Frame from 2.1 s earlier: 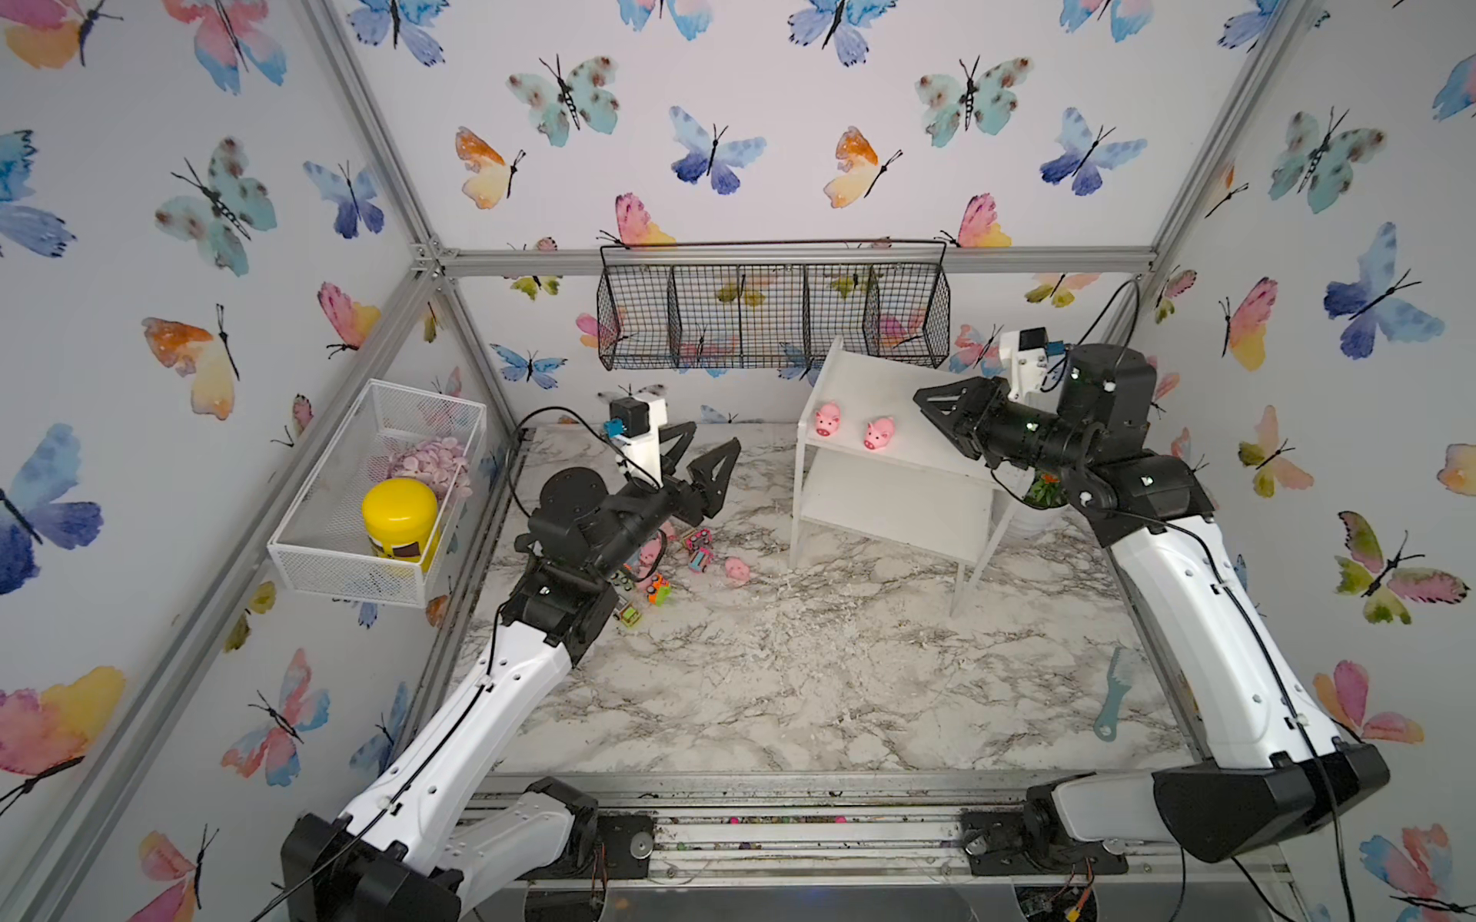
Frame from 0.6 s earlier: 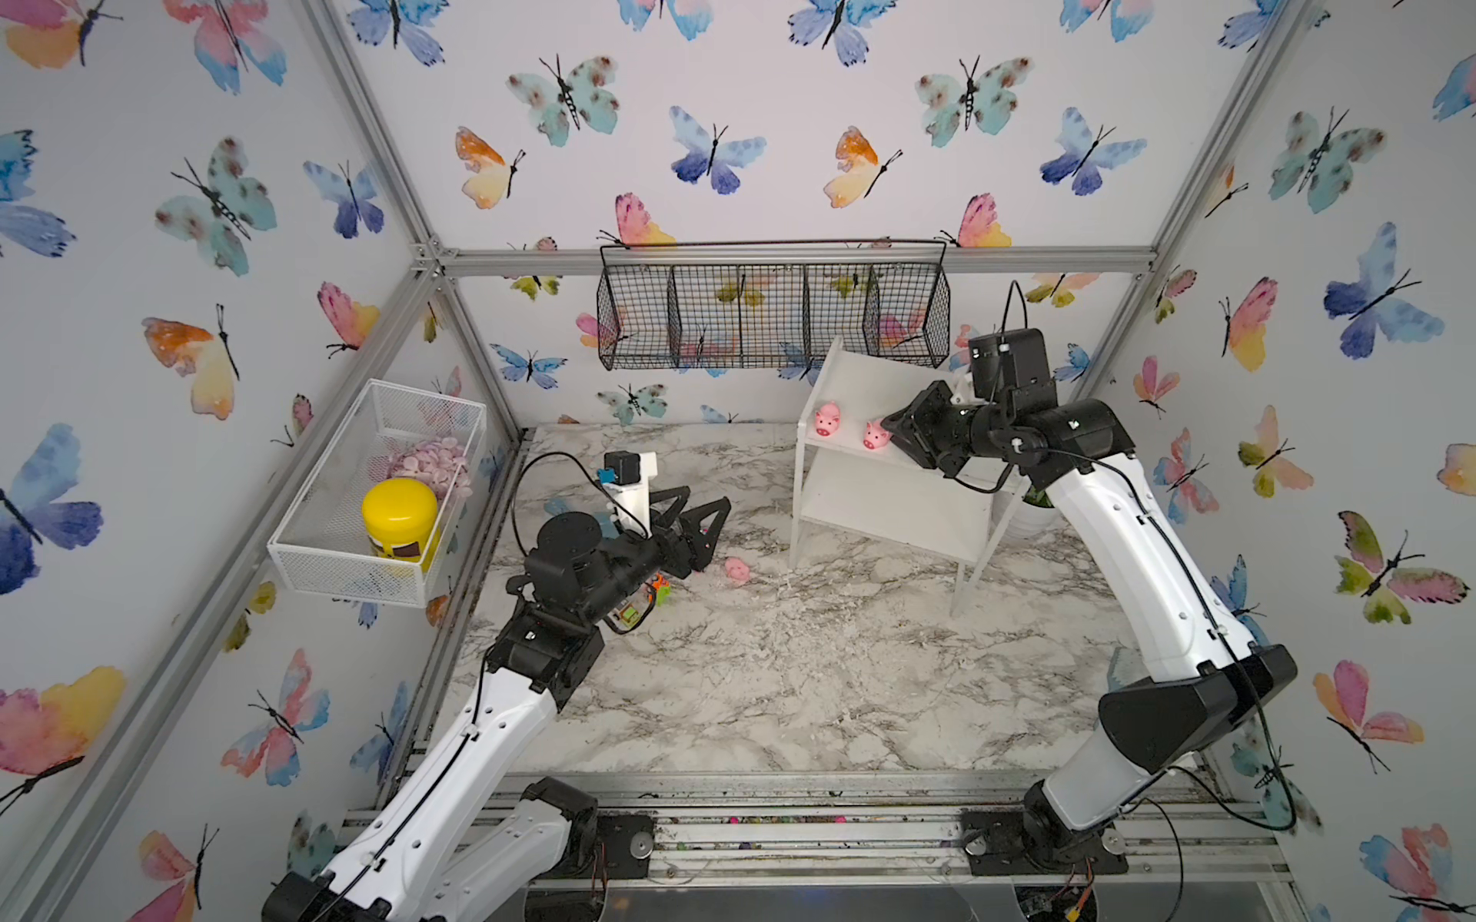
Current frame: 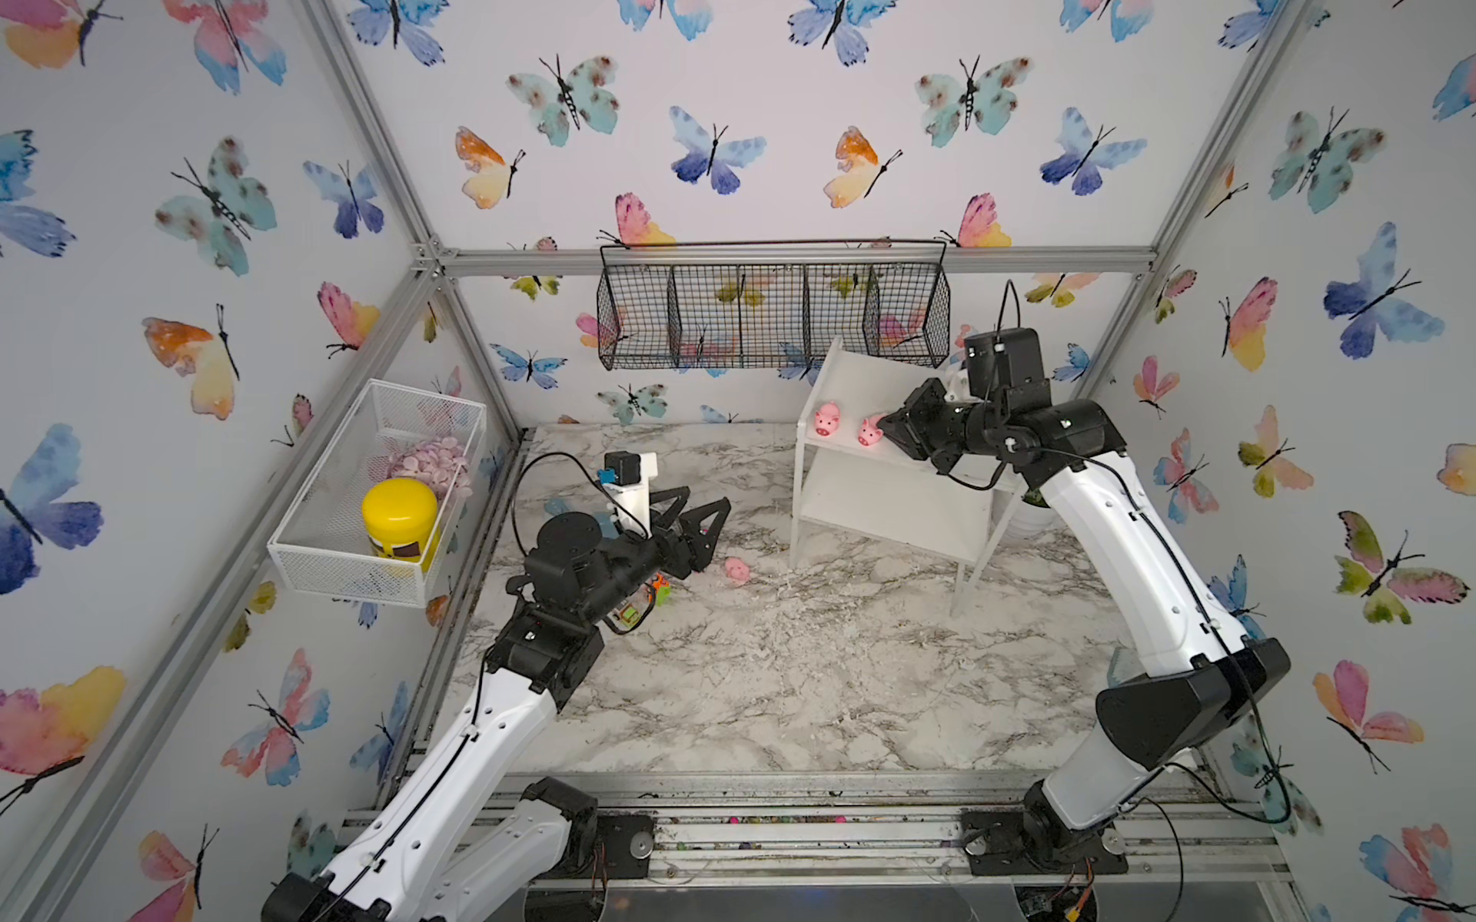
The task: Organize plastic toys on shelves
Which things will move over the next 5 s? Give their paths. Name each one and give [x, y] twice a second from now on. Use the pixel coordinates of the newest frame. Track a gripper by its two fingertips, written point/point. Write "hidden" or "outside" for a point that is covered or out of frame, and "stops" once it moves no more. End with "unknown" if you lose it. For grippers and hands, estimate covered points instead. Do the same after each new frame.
robot's left gripper: [689, 491]/[727, 503] [689, 492]/[727, 505] [688, 489]/[727, 502] [688, 490]/[727, 503] [687, 491]/[727, 504] [687, 490]/[727, 504] [687, 490]/[727, 504] [682, 499]/[721, 507] [691, 563]/[723, 560] [720, 582]/[740, 574] [727, 571]/[746, 563]
robot's right gripper: [878, 424]/[881, 428] [863, 416]/[867, 420] [870, 414]/[877, 421] [863, 415]/[871, 423] [860, 416]/[868, 424] [858, 416]/[866, 425] [860, 411]/[874, 425] [906, 406]/[921, 408] [780, 590]/[792, 563] [791, 588]/[809, 564] [793, 584]/[810, 559]

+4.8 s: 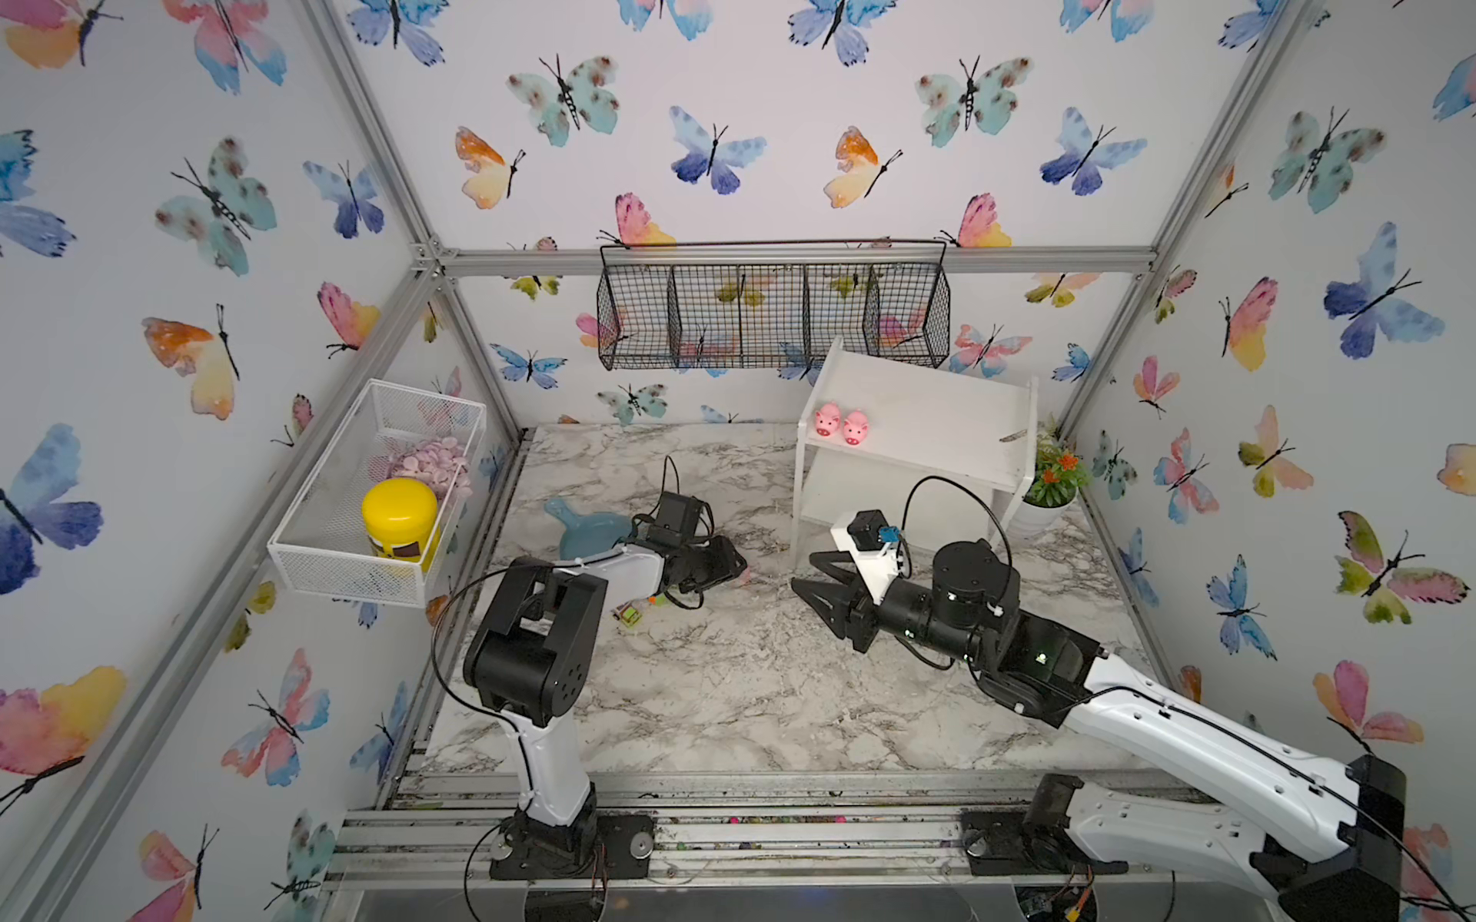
pink toy pig: [736, 569] [736, 567] [744, 557] [755, 514] [766, 491] [766, 487] [768, 486] [803, 484] [816, 555] [819, 584] [819, 591]
robot's left gripper: [727, 571]/[746, 563] [732, 570]/[741, 566] [742, 552]/[746, 552] [754, 498]/[759, 504] [758, 482]/[763, 491] [762, 481]/[767, 491] [757, 475]/[770, 498] [707, 485]/[739, 529] [756, 572]/[769, 623] [789, 567]/[796, 609] [810, 574]/[814, 611]
robot's right gripper: [793, 584]/[811, 559] [793, 582]/[811, 558] [820, 533]/[845, 519] [794, 515]/[794, 513] [794, 502]/[782, 501] [783, 492]/[771, 492] [778, 494]/[773, 493] [809, 495]/[811, 487] [826, 577]/[828, 559] [832, 598]/[831, 582] [831, 603]/[829, 587]

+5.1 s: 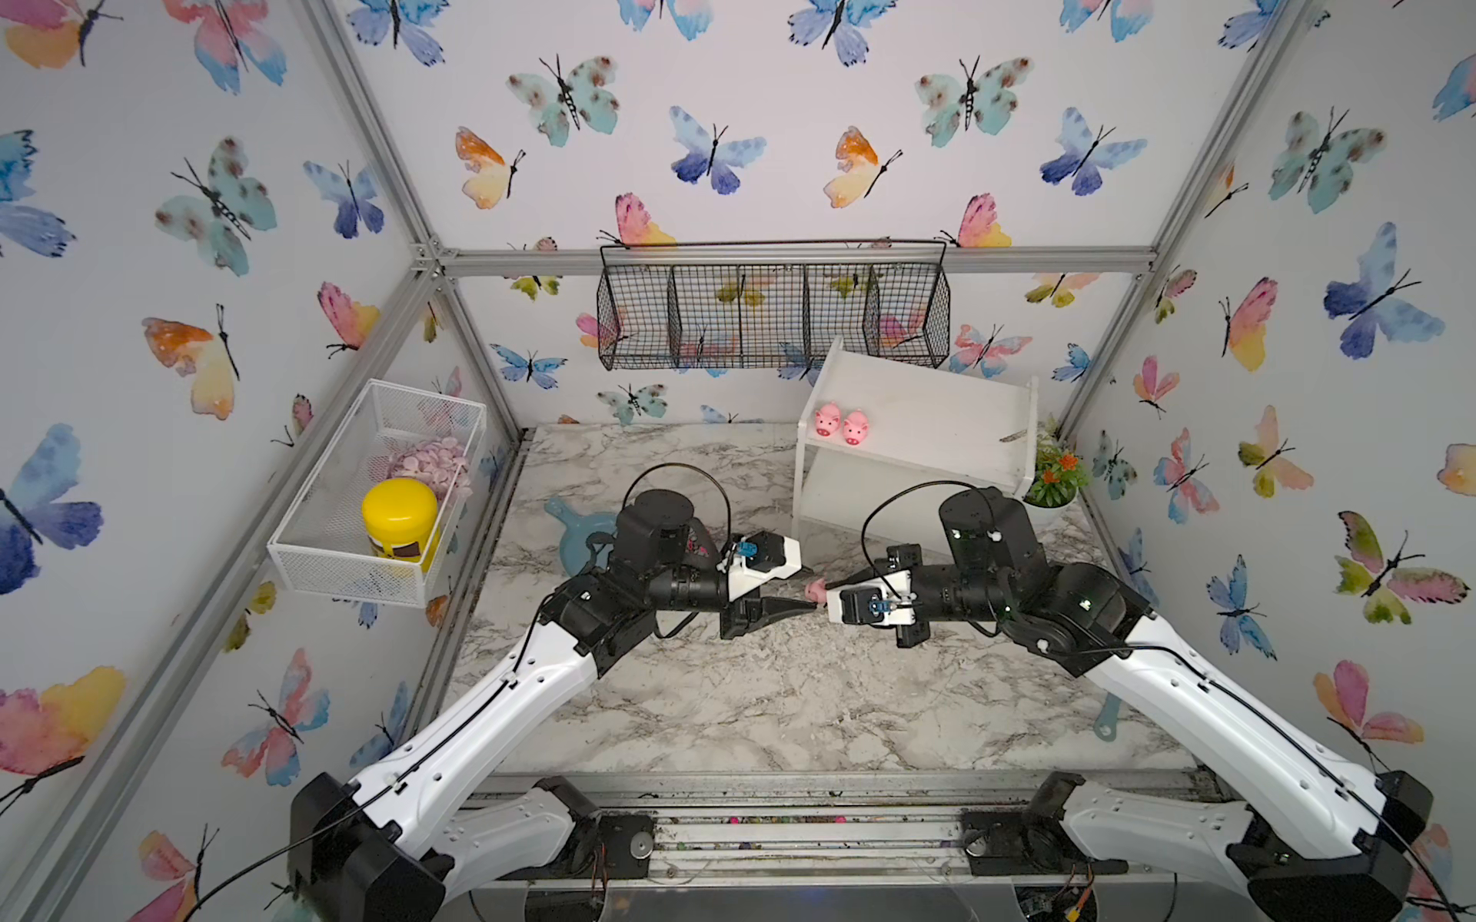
pink toy pig: [819, 592] [819, 592] [807, 585] [851, 521] [904, 449] [909, 431] hidden hidden [909, 431] stops
robot's left gripper: [812, 575]/[815, 608] [816, 592]/[817, 595] [793, 583]/[794, 587] [834, 524]/[837, 526] [891, 449]/[895, 450] [901, 435]/[904, 436] [891, 436]/[911, 441] [873, 428]/[913, 440] [694, 455]/[738, 460] [709, 524]/[747, 529] [707, 517]/[746, 524]
robot's right gripper: [830, 604]/[829, 588] [830, 605]/[829, 590] [835, 586]/[859, 527] [903, 440]/[934, 446] [1032, 415]/[1067, 437] [1040, 421]/[1078, 443] [1046, 427]/[1083, 448] [1020, 430]/[1061, 448] [926, 390]/[948, 401] [934, 403]/[949, 423] [919, 424]/[931, 442]

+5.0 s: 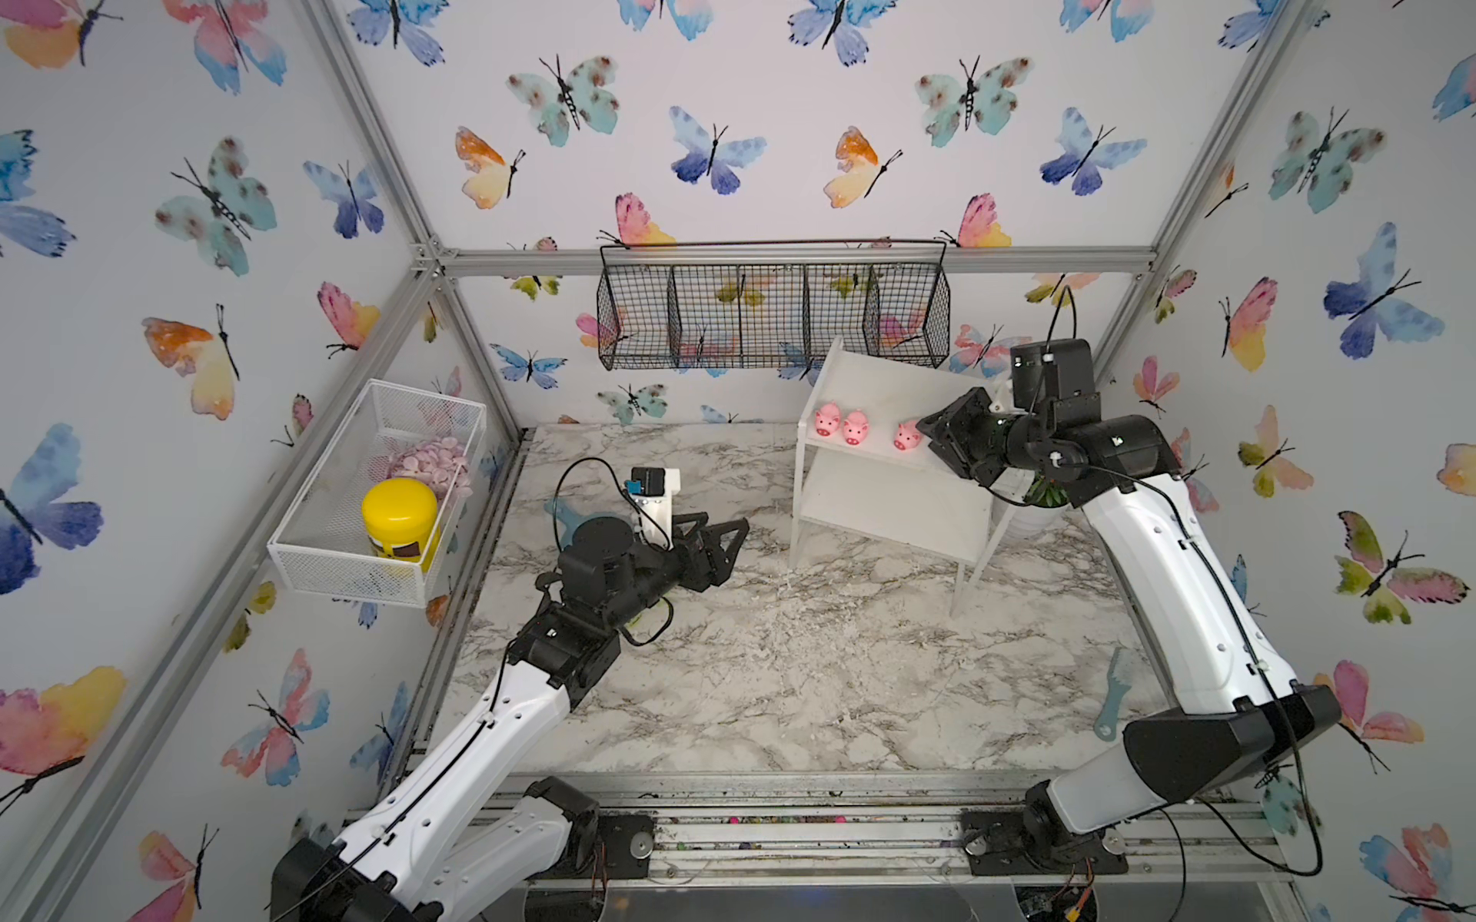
robot's right gripper: [919, 424]/[931, 443] [914, 425]/[922, 438] [914, 426]/[917, 431] [909, 424]/[912, 427] [888, 425]/[892, 429] [891, 424]/[895, 429] [887, 426]/[893, 432] [891, 424]/[898, 431] stops

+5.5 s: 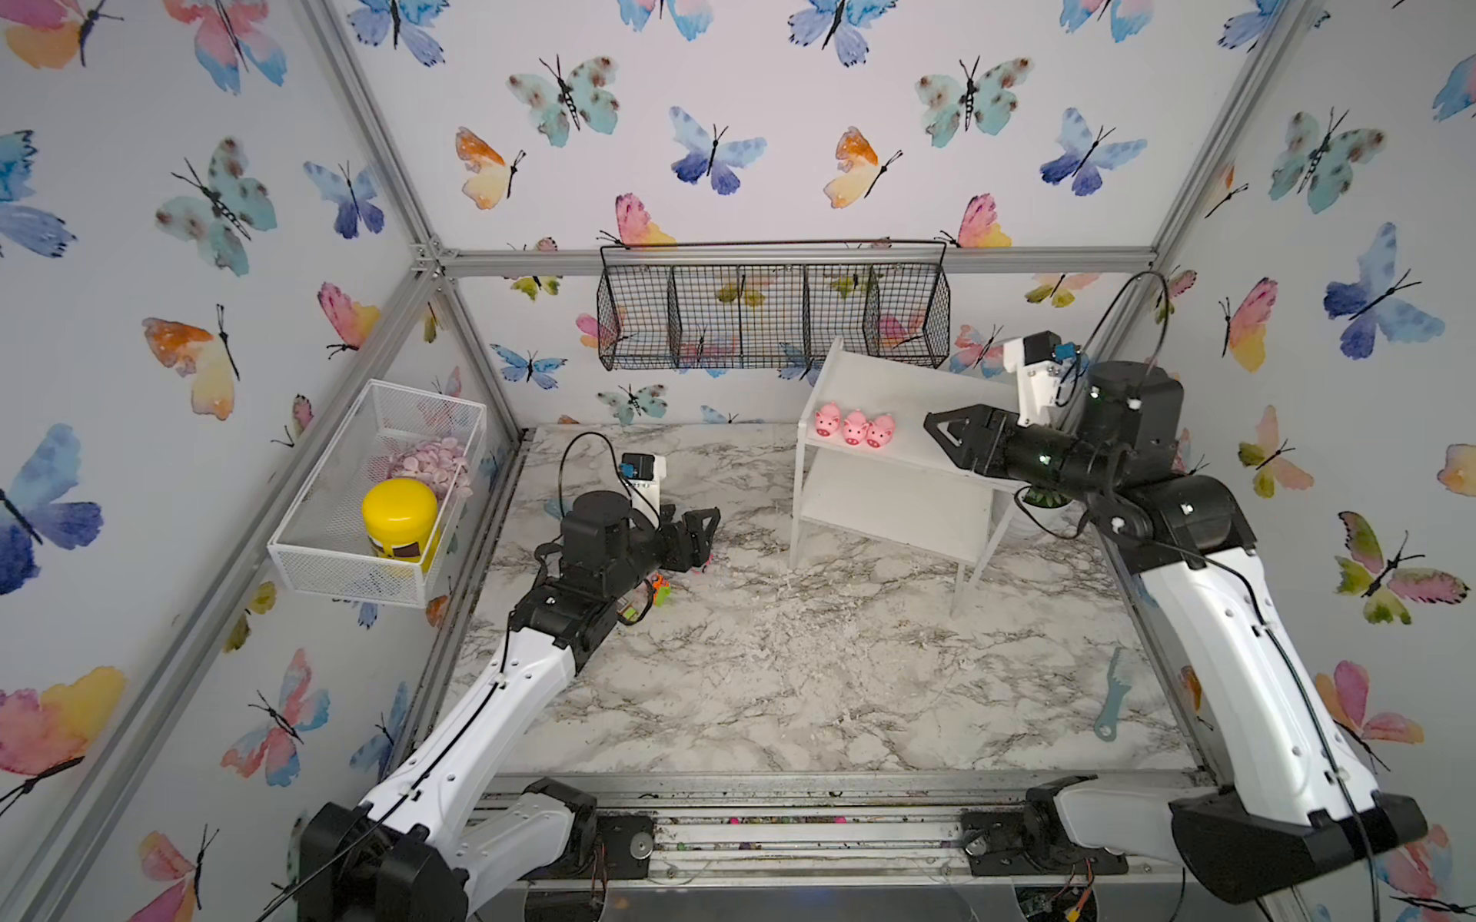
pink toy pig: hidden hidden hidden [667, 532] [678, 499] [690, 465] [701, 431] [734, 433] [767, 434] [798, 433] [840, 414]
robot's left gripper: [674, 508]/[717, 513] [667, 540]/[698, 538] [643, 535]/[667, 533] [653, 518]/[674, 515] [662, 523]/[670, 521] [671, 491]/[674, 490] [691, 411]/[691, 410] [757, 407]/[757, 406] [781, 408]/[781, 408] [779, 406]/[778, 405] [689, 420]/[696, 414]
robot's right gripper: [925, 421]/[948, 425] [890, 489]/[905, 469] [820, 531]/[833, 506] [820, 531]/[832, 506] [815, 531]/[828, 507] [829, 523]/[843, 503] [834, 484]/[833, 473] [826, 459]/[809, 455] [808, 446]/[791, 443] [799, 445]/[792, 444] [848, 406]/[852, 406]

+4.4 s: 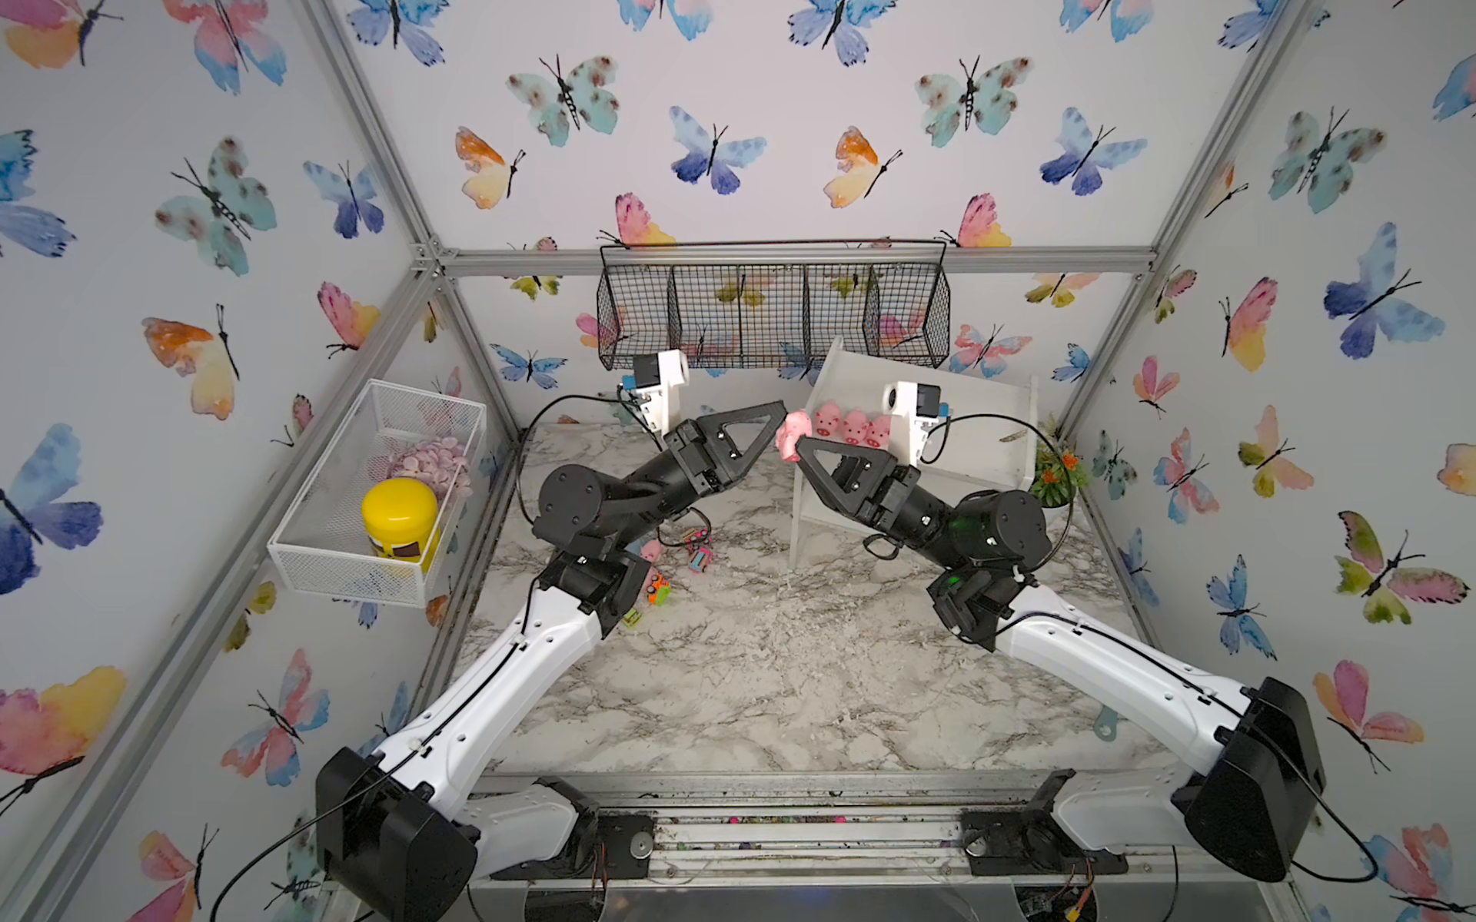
pink toy pig: [793, 436] [826, 417] [934, 390] hidden hidden hidden [918, 443] [916, 442] stops
robot's left gripper: [780, 405]/[779, 405] [705, 410]/[708, 404] [685, 510]/[702, 503] [678, 511]/[698, 507] [677, 511]/[699, 507] [678, 511]/[699, 507] [695, 508]/[716, 507] stops
robot's right gripper: [799, 445]/[791, 444] [827, 426]/[827, 426] [925, 396]/[941, 398] [923, 445]/[941, 446] [914, 448]/[937, 448] [893, 445]/[931, 445] [934, 440]/[965, 441] [922, 439]/[943, 444] [919, 442]/[930, 446] stops

